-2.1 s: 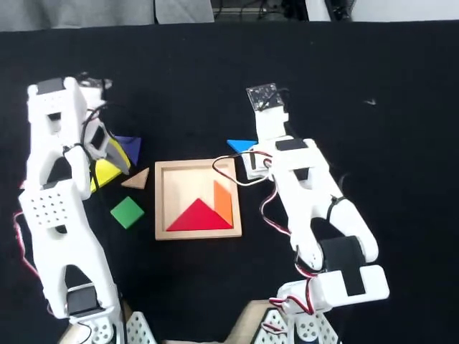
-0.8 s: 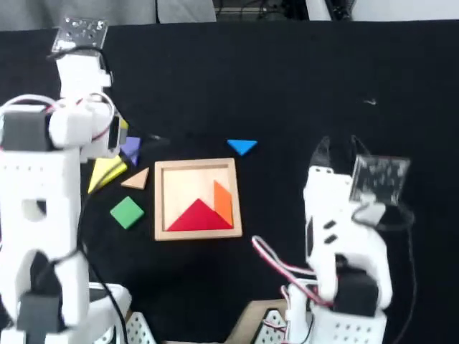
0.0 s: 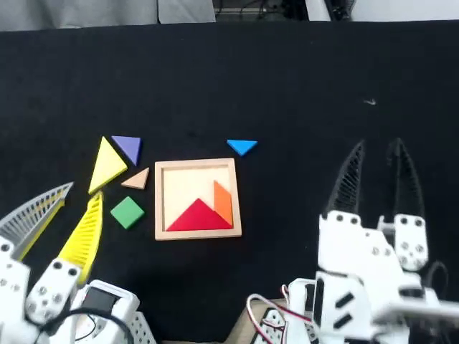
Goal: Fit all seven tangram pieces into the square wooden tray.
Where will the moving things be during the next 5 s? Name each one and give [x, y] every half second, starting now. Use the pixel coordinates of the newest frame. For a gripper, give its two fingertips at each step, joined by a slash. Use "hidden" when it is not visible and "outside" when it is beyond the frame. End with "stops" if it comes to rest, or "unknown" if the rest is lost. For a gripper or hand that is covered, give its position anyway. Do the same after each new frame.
left gripper: [73, 183]/[101, 191] [47, 186]/[72, 186] [9, 235]/[1, 229] outside outside outside outside outside outside outside outside
right gripper: [363, 140]/[398, 138] [376, 159]/[415, 156] [377, 167]/[418, 166] [407, 209]/[452, 206] [407, 220]/[452, 217] [407, 224]/[452, 221] [407, 224]/[452, 221] [407, 224]/[452, 221] [403, 222]/[448, 219] [398, 219]/[443, 216] [397, 216]/[442, 214]

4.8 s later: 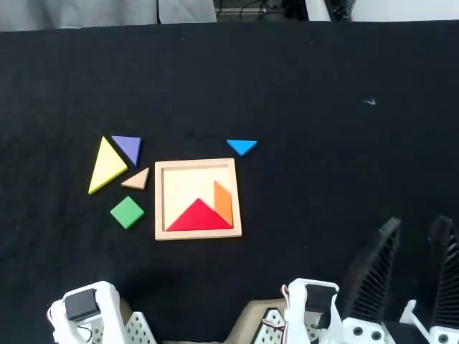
left gripper: outside outside [14, 337]/[29, 316] outside [1, 241]/[2, 248] [33, 152]/[25, 158] [85, 160]/[63, 164] [97, 161]/[82, 162] [119, 159]/[101, 160] [125, 158]/[108, 159] [124, 165]/[106, 163]
right gripper: [398, 219]/[443, 216] [396, 213]/[440, 211] [394, 210]/[438, 208] [387, 208]/[430, 206] [362, 192]/[400, 189] [323, 172]/[356, 166] [293, 175]/[323, 169] [288, 185]/[316, 183] [280, 187]/[307, 183] [276, 188]/[303, 183] [276, 188]/[303, 183]

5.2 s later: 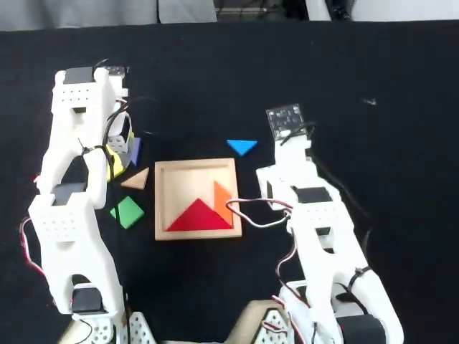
left gripper: [125, 169]/[105, 165] [130, 173]/[103, 168] [136, 177]/[100, 171] [135, 174]/[94, 171] [136, 172]/[90, 171] [140, 172]/[89, 171] [143, 171]/[87, 172] [145, 168]/[91, 170] [142, 167]/[90, 169] [136, 167]/[87, 168] [147, 168]/[90, 165]

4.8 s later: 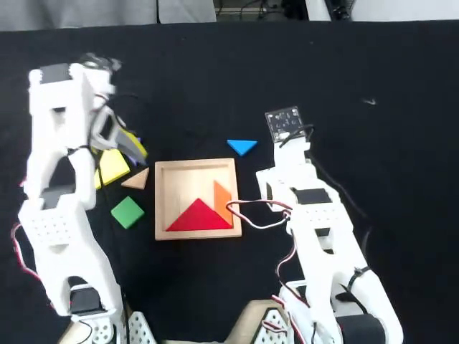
large yellow triangle: [109, 167] [109, 167] [104, 168] [96, 169] [96, 168] [97, 167] [99, 159] [106, 140] [140, 168] [159, 185] [164, 193]
left gripper: [147, 166]/[90, 163] [147, 171]/[90, 168] [144, 176]/[88, 172] [137, 173]/[82, 171] [125, 168]/[80, 167] [110, 170]/[86, 168] [100, 162]/[88, 161] [109, 142]/[98, 142] [145, 166]/[134, 167] [164, 183]/[153, 185] [168, 191]/[157, 193]

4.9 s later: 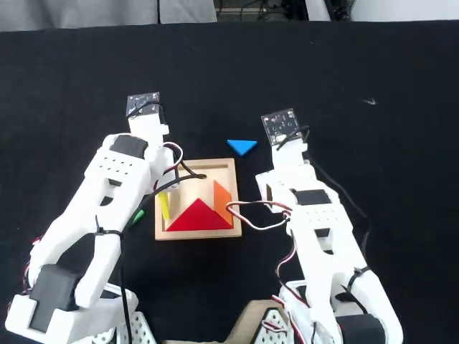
large yellow triangle: [164, 191] [164, 199] [166, 202] [168, 201] [176, 199] [175, 199] [174, 200] stops
left gripper: [168, 190]/[157, 191] [169, 197]/[158, 199] [176, 200]/[153, 205] [190, 193]/[156, 197] [211, 182]/[178, 187] [216, 183]/[186, 187] [206, 190]/[175, 191] [195, 197]/[164, 196] [169, 182]/[137, 188] [143, 168]/[109, 181] [104, 199]/[75, 215]

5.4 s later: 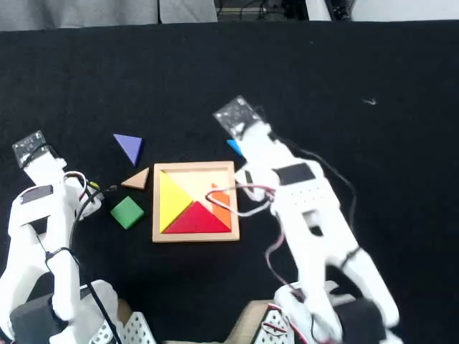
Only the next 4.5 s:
left gripper: [100, 205]/[73, 221] [92, 205]/[68, 223] [86, 206]/[63, 225] [79, 208]/[58, 226] stops
right gripper: [257, 182]/[280, 169] [212, 162]/[234, 147] [176, 159]/[197, 146] [139, 157]/[160, 144] [130, 159]/[148, 145] [128, 162]/[145, 146] [127, 162]/[141, 147] [125, 162]/[137, 149] [127, 163]/[135, 151] [131, 165]/[135, 153]

